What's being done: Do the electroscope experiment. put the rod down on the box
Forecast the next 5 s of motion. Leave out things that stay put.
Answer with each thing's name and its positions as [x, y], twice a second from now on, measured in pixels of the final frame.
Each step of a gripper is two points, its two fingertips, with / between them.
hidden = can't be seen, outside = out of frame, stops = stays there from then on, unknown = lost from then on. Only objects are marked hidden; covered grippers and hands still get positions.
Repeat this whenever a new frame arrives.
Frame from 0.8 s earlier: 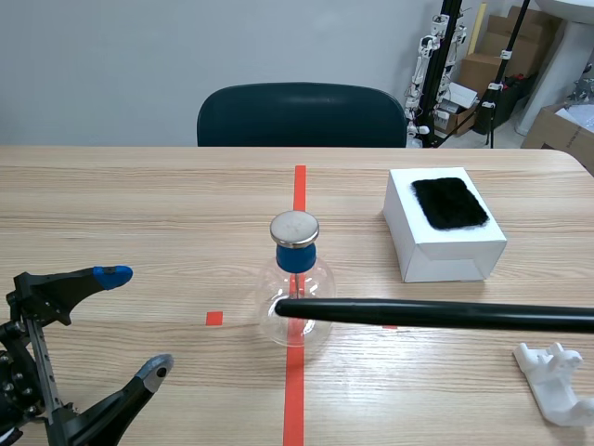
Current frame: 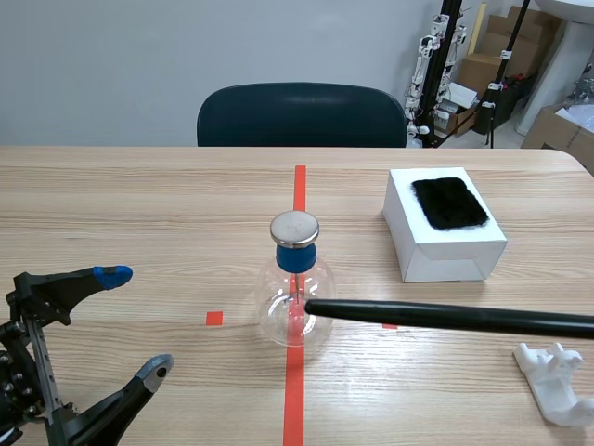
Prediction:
black rubber rod: [497, 321] [512, 352] [515, 378] [501, 326] [474, 347] [449, 366] [441, 368] [438, 380] [432, 398] stops
robot's right gripper: outside outside outside outside [543, 356]/[540, 343] [527, 370]/[523, 358] [519, 373]/[516, 360] [516, 386]/[513, 374] [508, 409]/[505, 397] [506, 405]/[497, 368] [513, 438]/[488, 341]

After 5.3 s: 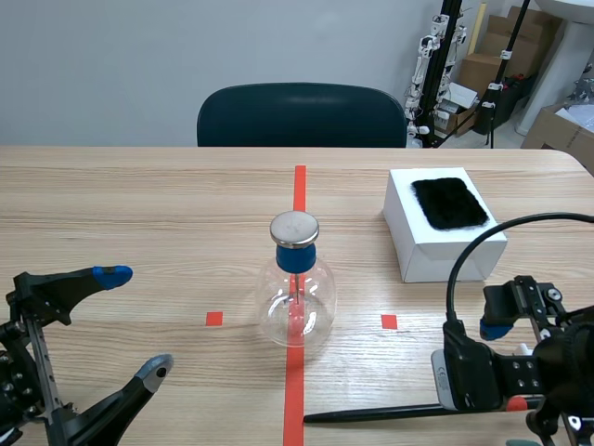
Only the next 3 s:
robot's right gripper: [508, 444]/[485, 344] outside/[481, 346] [495, 442]/[478, 342] [499, 441]/[480, 341] stops

